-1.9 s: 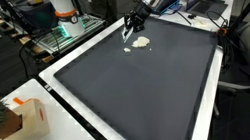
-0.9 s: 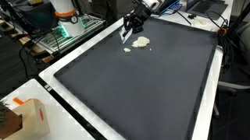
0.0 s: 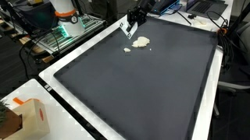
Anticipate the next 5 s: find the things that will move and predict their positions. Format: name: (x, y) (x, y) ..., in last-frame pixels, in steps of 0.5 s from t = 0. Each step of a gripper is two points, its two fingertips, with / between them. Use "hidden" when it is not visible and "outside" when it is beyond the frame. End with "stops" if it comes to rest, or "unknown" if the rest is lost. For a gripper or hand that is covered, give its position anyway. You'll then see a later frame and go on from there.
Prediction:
white dough scraper: (129, 27) (134, 22) (137, 20) (138, 20) (139, 21) (139, 23) (139, 25) (137, 28) (135, 28) (135, 27) (136, 24)
gripper: (128, 32)/(128, 32) (134, 28)/(135, 28) (139, 26)/(139, 26) (140, 26)/(140, 26) (141, 26)/(141, 26) (142, 28)/(142, 27) (142, 30)/(142, 29) (139, 31)/(139, 30) (137, 31)/(137, 30) (136, 30)/(136, 30) (137, 28)/(137, 27)

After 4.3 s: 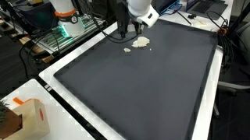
white dough scraper: (134, 28) (135, 25) (136, 21) (137, 17) (138, 13) (139, 12) (140, 15) (142, 24) (143, 29) (142, 31) (142, 33)
gripper: (136, 31)/(136, 30) (137, 29)/(137, 28) (137, 24)/(137, 24) (139, 19)/(139, 19) (142, 18)/(141, 18) (143, 18)/(143, 17) (143, 20)/(142, 19) (146, 29)/(146, 29) (146, 33)/(146, 33) (145, 35)/(145, 34) (146, 36)/(145, 36)

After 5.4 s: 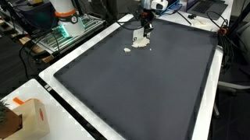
white dough scraper: (141, 34) (140, 35) (137, 35) (137, 36) (142, 35) (142, 36) (139, 37) (136, 37) (136, 37) (140, 37) (142, 36)
large dough lump: (141, 42) (140, 43) (138, 44) (138, 45) (141, 45) (141, 45) (140, 46) (138, 46) (138, 47) (139, 47) (140, 47)
gripper: (145, 37)/(145, 36) (143, 37)/(143, 37) (140, 38)/(140, 38) (140, 39)/(140, 38) (147, 38)/(146, 38) (146, 39)/(146, 39) (144, 39)/(144, 39) (140, 40)/(140, 40) (136, 41)/(136, 41) (140, 40)/(140, 40) (148, 39)/(148, 39)

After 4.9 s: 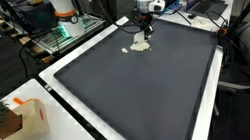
white dough scraper: (142, 37) (144, 34) (147, 30) (149, 27) (150, 17) (148, 12) (144, 14) (142, 20) (140, 26) (138, 30) (138, 32)
gripper: (146, 40)/(146, 39) (154, 38)/(154, 38) (155, 38)/(155, 37) (153, 30)/(153, 30) (155, 21)/(154, 21) (152, 18)/(152, 18) (147, 20)/(147, 20) (145, 25)/(145, 25) (141, 32)/(141, 32) (138, 35)/(139, 35) (138, 37)/(139, 37)

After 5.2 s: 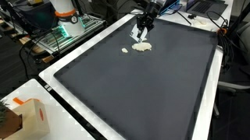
white dough scraper: (139, 33) (140, 34) (142, 34) (143, 34) (146, 32) (151, 29) (152, 26) (151, 22) (149, 20) (147, 22) (143, 24)
gripper: (139, 38)/(139, 38) (141, 39)/(141, 39) (142, 39)/(143, 39) (144, 38)/(144, 39) (147, 37)/(147, 37) (154, 34)/(155, 34) (155, 31)/(155, 30) (154, 26)/(154, 26) (153, 24)/(153, 24) (151, 26)/(151, 25) (146, 29)/(146, 29)

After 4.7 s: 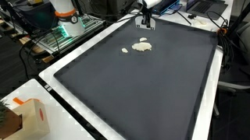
white dough scraper: (145, 23) (142, 26) (138, 28) (137, 29) (136, 29) (135, 28) (134, 25) (134, 23) (133, 21) (133, 18) (134, 17)
gripper: (148, 27)/(149, 27) (144, 31)/(144, 30) (141, 33)/(141, 33) (140, 34)/(140, 34) (139, 34)/(139, 34) (138, 32)/(139, 32) (137, 30)/(137, 29) (137, 28)/(137, 27) (136, 25)/(137, 25) (135, 24)/(135, 24) (138, 22)/(138, 22)

